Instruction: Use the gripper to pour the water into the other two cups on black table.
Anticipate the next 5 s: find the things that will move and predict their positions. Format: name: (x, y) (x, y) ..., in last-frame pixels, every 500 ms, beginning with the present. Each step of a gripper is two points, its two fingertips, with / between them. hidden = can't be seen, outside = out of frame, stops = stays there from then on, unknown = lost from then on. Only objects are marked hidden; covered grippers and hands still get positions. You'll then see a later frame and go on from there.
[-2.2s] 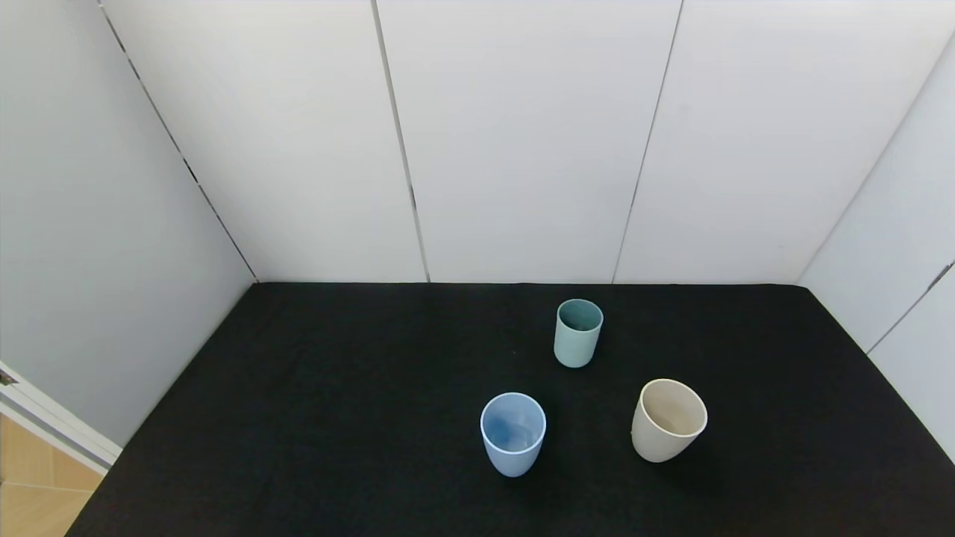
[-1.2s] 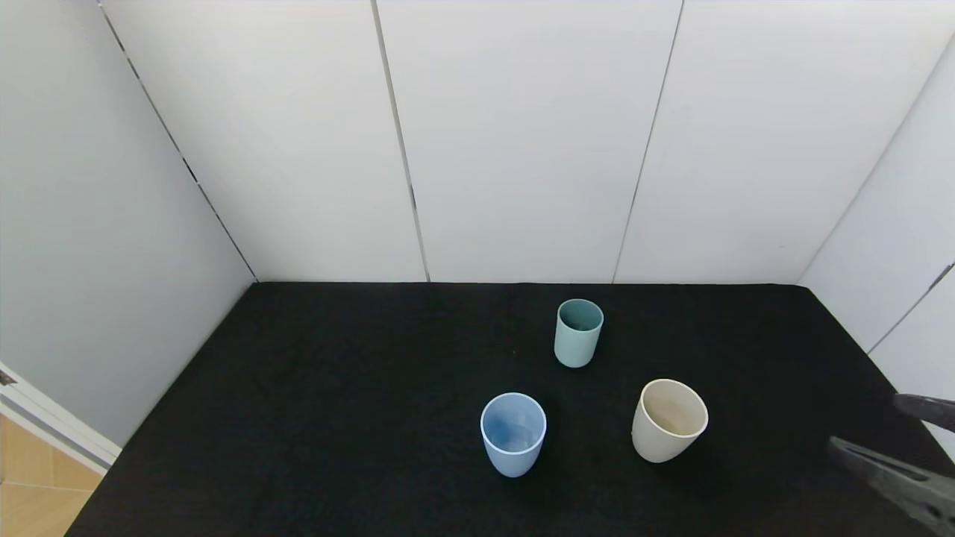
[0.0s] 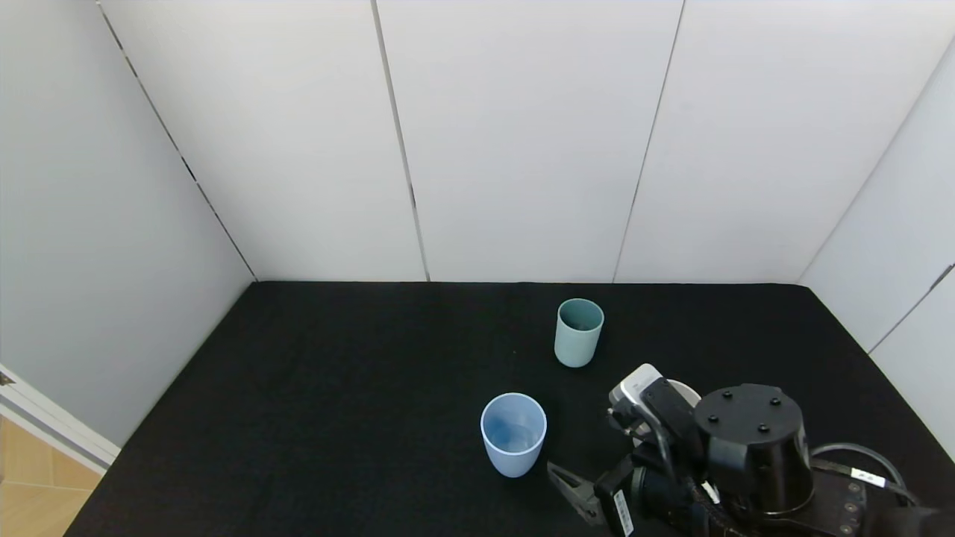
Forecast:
light blue cup: (513, 433) (512, 430) (510, 427) (508, 426) (507, 425) (505, 423) (506, 420) (511, 408) (536, 364) (619, 268) (662, 231)
robot's right gripper: (554, 468)/(611, 422) (527, 465)/(582, 421) (510, 461)/(563, 419) (494, 469)/(547, 423) (479, 465)/(533, 419) (483, 440)/(535, 400) (486, 437)/(526, 405) (486, 432)/(525, 402) (508, 384)/(550, 356) (592, 276)/(636, 253) (648, 235)/(691, 209)

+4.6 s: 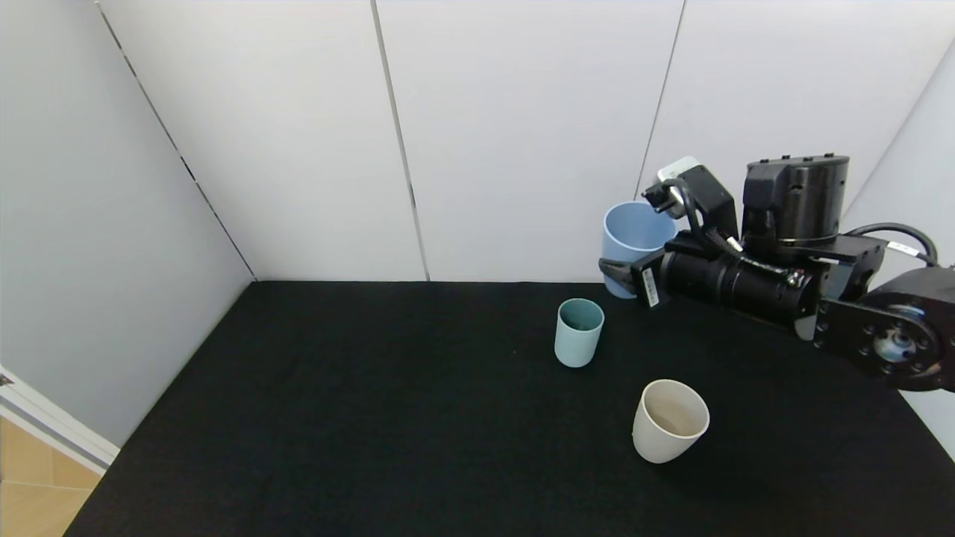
light blue cup: (637, 248) (668, 227) (664, 233) (657, 242) (649, 249) (638, 250) (627, 257) (622, 260) (617, 263) stops
robot's right gripper: (608, 261)/(653, 238) (647, 240)/(689, 213) (639, 265)/(673, 234) (638, 271)/(667, 235) (641, 270)/(662, 230) (632, 269)/(647, 226) (628, 275)/(638, 232) (623, 279)/(629, 236) (620, 280)/(623, 236) stops

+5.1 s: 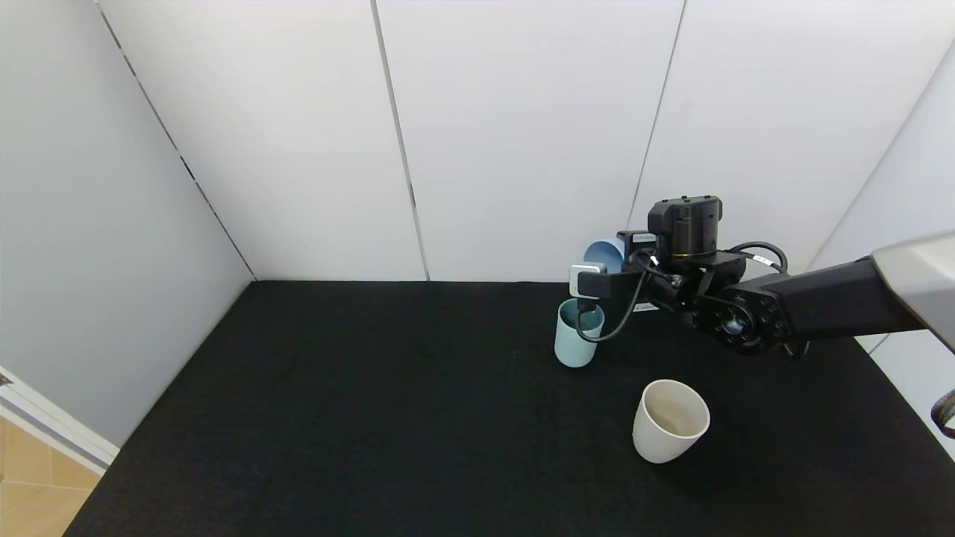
light blue cup: (613, 264) (616, 261) (633, 251) (652, 240) (674, 239) (706, 265) (738, 290) (751, 311) (744, 327) (727, 338) (716, 344)
robot's right gripper: (619, 281)/(621, 238) (618, 280)/(624, 237) (609, 276)/(627, 235) (617, 259)/(645, 219) (669, 253)/(703, 208) (727, 265)/(768, 217) (736, 313)/(772, 264) (749, 340)/(774, 287) (745, 353)/(756, 298) (734, 360)/(736, 306) (726, 368)/(722, 314)

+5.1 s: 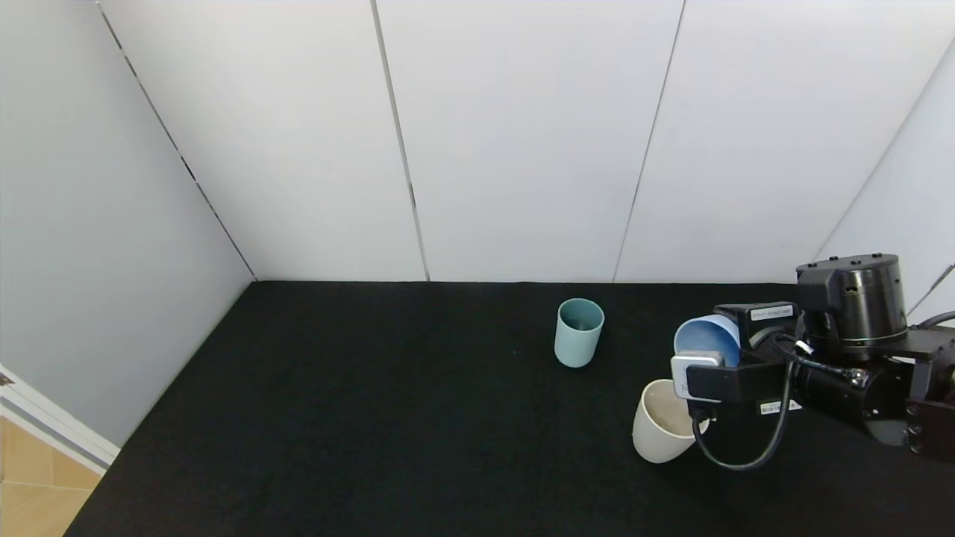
light blue cup: (715, 345) (718, 342) (721, 330) (724, 317) (725, 305) (726, 316) (727, 335) (751, 285) (774, 235) (756, 242) (729, 273)
robot's right gripper: (726, 368)/(721, 314) (734, 363)/(723, 310) (737, 349)/(723, 298) (739, 337)/(722, 287) (739, 323)/(722, 274) (738, 333)/(722, 283) (725, 368)/(732, 311) (718, 331)/(748, 280) (743, 248)/(785, 221) (727, 250)/(764, 236) (701, 280)/(735, 270)

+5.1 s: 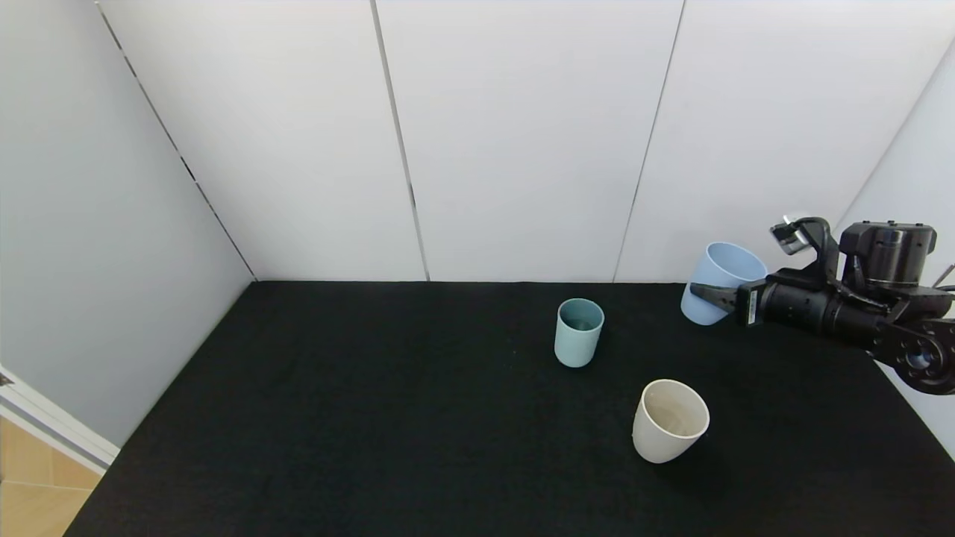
light blue cup: (722, 282) (710, 296) (704, 310) (698, 321) (696, 327) (694, 330) (693, 334) stops
robot's right gripper: (698, 288)/(731, 279) (687, 299)/(719, 293) (683, 314)/(714, 308) (677, 326)/(708, 320) (676, 331)/(706, 326) (675, 333)/(705, 328) (673, 334)/(707, 328) (670, 334)/(708, 328) (670, 321)/(711, 315) (683, 294)/(728, 289) (746, 266)/(810, 261)

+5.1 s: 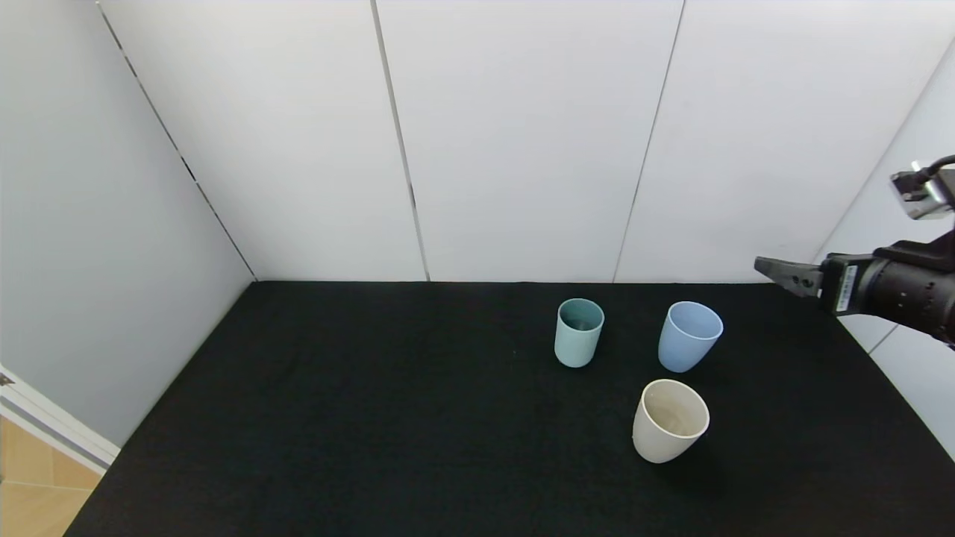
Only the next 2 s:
robot's right gripper: (761, 264)/(828, 260) (886, 316)/outside outside outside outside

